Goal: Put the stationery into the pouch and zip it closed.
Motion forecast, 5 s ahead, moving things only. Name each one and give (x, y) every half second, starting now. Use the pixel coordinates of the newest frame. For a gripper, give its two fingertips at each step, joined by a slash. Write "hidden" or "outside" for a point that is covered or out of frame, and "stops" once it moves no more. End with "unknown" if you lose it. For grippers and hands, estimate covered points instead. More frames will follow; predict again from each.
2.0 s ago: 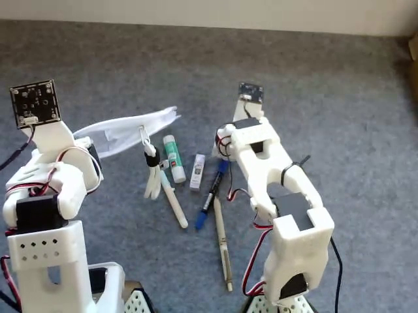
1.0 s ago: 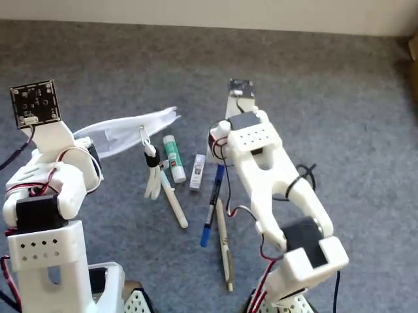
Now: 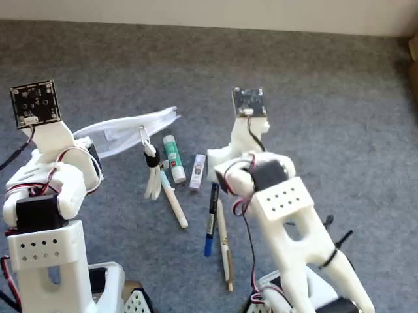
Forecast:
blue and black marker: (213, 207) (206, 203) (200, 201) (182, 189) (165, 158) (150, 135) (133, 115) (123, 107) (125, 113) (124, 118) (122, 123)
right gripper: (212, 164)/(224, 164) (204, 159)/(216, 157) (196, 154)/(208, 149) (174, 144)/(186, 139) (163, 118)/(176, 110) (154, 106)/(167, 96) (137, 93)/(150, 82) (119, 84)/(131, 74) (115, 94)/(125, 85) (111, 104)/(121, 94) (107, 113)/(116, 103)

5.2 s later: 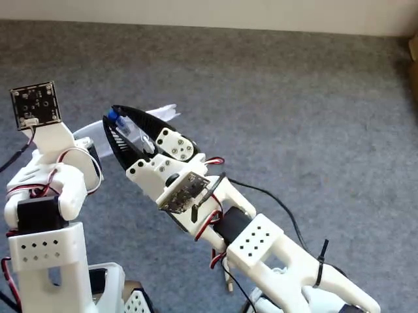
blue and black marker: (121, 125) (114, 137) (110, 140) stops
right gripper: (105, 117)/(114, 107) (111, 120)/(129, 96) (128, 111)/(149, 89) (141, 108)/(163, 88) (163, 120)/(185, 105) (200, 154)/(222, 145) (209, 187)/(230, 179) (210, 201)/(230, 193) (211, 208)/(230, 199) (211, 208)/(230, 200) (211, 207)/(224, 202)

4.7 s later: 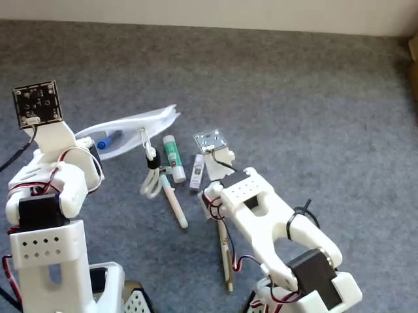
beige pen: (225, 245) (226, 245) (225, 241) (220, 227) (213, 211) (206, 194) (203, 176) (201, 157) (185, 145) (159, 137) (134, 130)
right gripper: (212, 208)/(230, 200) (211, 207)/(221, 203) (210, 202)/(220, 198) (208, 189)/(219, 185) (207, 177)/(218, 173) (205, 165)/(217, 160) (212, 157)/(225, 150) (222, 150)/(236, 140) (202, 141)/(216, 131) (164, 132)/(177, 122) (126, 124)/(137, 114)

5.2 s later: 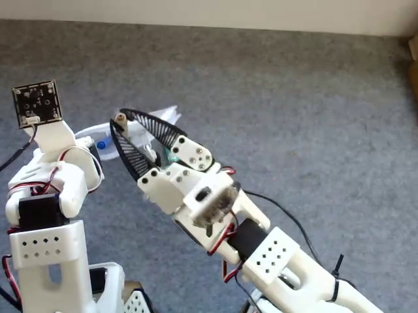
blue and black marker: (108, 140) (108, 140) (108, 140) (107, 140) (106, 140) (106, 140) (103, 140) (99, 141) stops
beige pen: (123, 127) (125, 134) (123, 135) (116, 139) (114, 138) (114, 138) (113, 137) stops
white mesh zip pouch: (125, 134) (125, 134) (125, 134) (125, 133) (125, 133) (125, 133) (122, 132) (118, 130) stops
right gripper: (111, 120)/(121, 110) (113, 130)/(121, 120) (113, 129)/(124, 117) (120, 123)/(140, 99) (148, 99)/(170, 78) (188, 92)/(212, 81) (209, 124)/(232, 120) (205, 151)/(228, 147) (201, 156)/(223, 152) (197, 161)/(217, 157) (194, 165)/(213, 160)

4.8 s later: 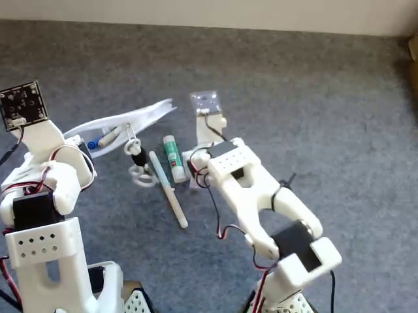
white eraser in sleeve: (197, 172) (197, 172) (198, 173) (198, 177) (200, 182) (203, 187) (205, 190) (206, 191) (205, 187) (202, 175) hidden
right gripper: (195, 164)/(214, 160) (192, 166)/(211, 160) (192, 165)/(211, 160) (192, 169)/(209, 164) (191, 176)/(207, 171) (193, 182)/(207, 178) (195, 184)/(208, 180) (196, 186)/(209, 181) (195, 181)/(208, 176) (193, 168)/(206, 163) (195, 161)/(209, 156)

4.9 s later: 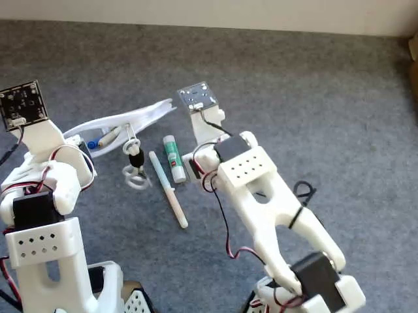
blue and black marker: (99, 141) (99, 141) (99, 141) (99, 141) (99, 141) (99, 141) (99, 141) (98, 143) (97, 145) (96, 147) (103, 149)
beige pen: (110, 136) (110, 136) (110, 136) (110, 136) (110, 136) (110, 136) (110, 136) (109, 139) (108, 141) (106, 144) (114, 145)
white eraser in sleeve: hidden hidden (191, 155) (187, 157) (186, 152) (178, 154) (167, 158) (162, 157) (159, 154) (155, 152) (152, 149)
white mesh zip pouch: (118, 129) (118, 129) (118, 129) (118, 130) (118, 130) (118, 130) (118, 130) (119, 133) (122, 138) (124, 143) (125, 143)
left gripper: (77, 150)/(84, 153) (77, 150)/(84, 153) (77, 150)/(84, 153) (77, 151)/(84, 154) (77, 151)/(84, 154) (77, 151)/(84, 154) (77, 151)/(84, 154) (80, 154)/(86, 157) (83, 156)/(89, 160) (86, 159)/(92, 163) (87, 160)/(93, 164)
right gripper: (196, 162)/(210, 156) (189, 159)/(204, 153) (182, 157)/(199, 149) (177, 158)/(194, 150) (176, 153)/(194, 145) (167, 156)/(186, 147) (157, 161)/(176, 151) (152, 158)/(172, 148) (149, 154)/(168, 143) (145, 150)/(165, 138) (138, 148)/(160, 133)

